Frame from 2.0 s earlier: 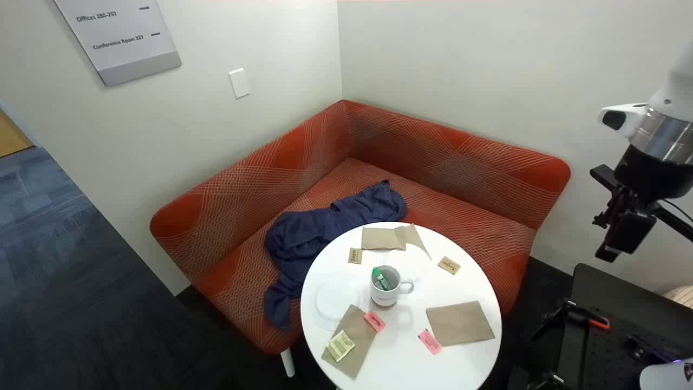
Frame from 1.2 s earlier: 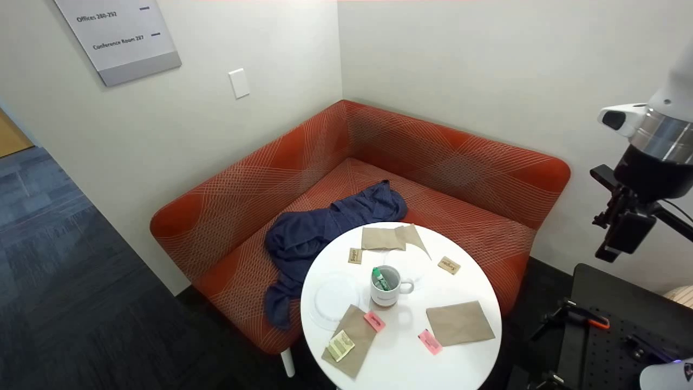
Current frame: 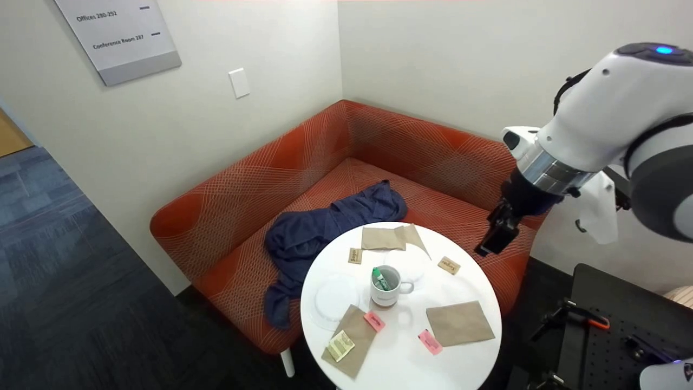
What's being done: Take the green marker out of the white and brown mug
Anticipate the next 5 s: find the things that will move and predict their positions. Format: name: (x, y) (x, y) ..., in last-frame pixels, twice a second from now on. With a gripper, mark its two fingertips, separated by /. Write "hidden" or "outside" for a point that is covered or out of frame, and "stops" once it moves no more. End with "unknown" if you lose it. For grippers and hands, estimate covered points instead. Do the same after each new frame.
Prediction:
gripper: (490, 221)/(479, 251) (453, 229)/(440, 256) (446, 236)/(429, 260) (449, 248)/(429, 271) (443, 262)/(425, 285) (426, 260)/(408, 283) (420, 258)/(402, 281) (418, 259)/(402, 280) (409, 260)/(398, 274) (406, 261)/(395, 273) (405, 267)/(395, 279)

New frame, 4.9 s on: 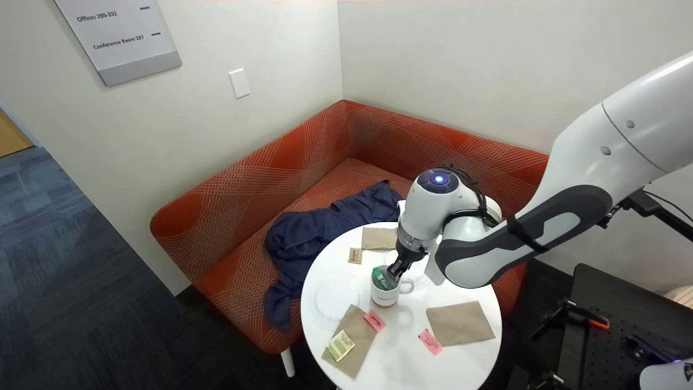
green marker: (383, 283) (383, 283) (383, 283) (383, 283) (383, 283) (383, 282) (382, 279) (380, 275) (377, 267) (378, 256) (396, 286)
gripper: (405, 266)/(395, 278) (404, 270)/(394, 282) (399, 271)/(389, 283) (392, 270)/(383, 281) (388, 272)/(380, 282) (386, 272)/(378, 282) (383, 275)/(380, 279) (379, 274)/(375, 278) (377, 258)/(373, 263) (375, 243)/(372, 249) (391, 277)/(388, 284)

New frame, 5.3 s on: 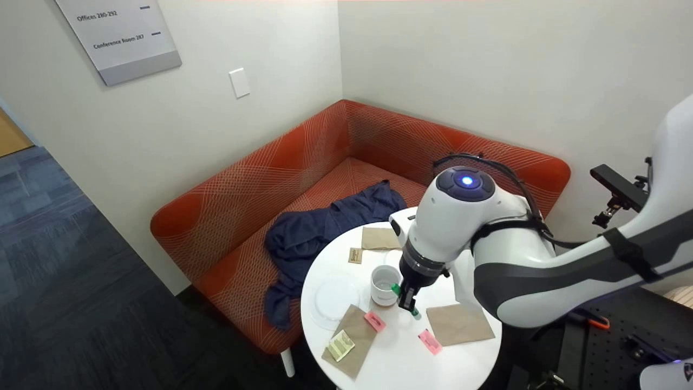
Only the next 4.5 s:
green marker: (406, 301) (424, 313) (432, 327) (426, 340) (411, 341) (398, 339) stops
gripper: (402, 293)/(400, 300) (419, 305)/(418, 313) (426, 321)/(425, 328) (421, 333)/(421, 341) (407, 336)/(407, 343) (394, 331)/(394, 338) (392, 322)/(390, 347) (384, 311)/(379, 345) (372, 286)/(364, 320) (377, 270)/(368, 306)

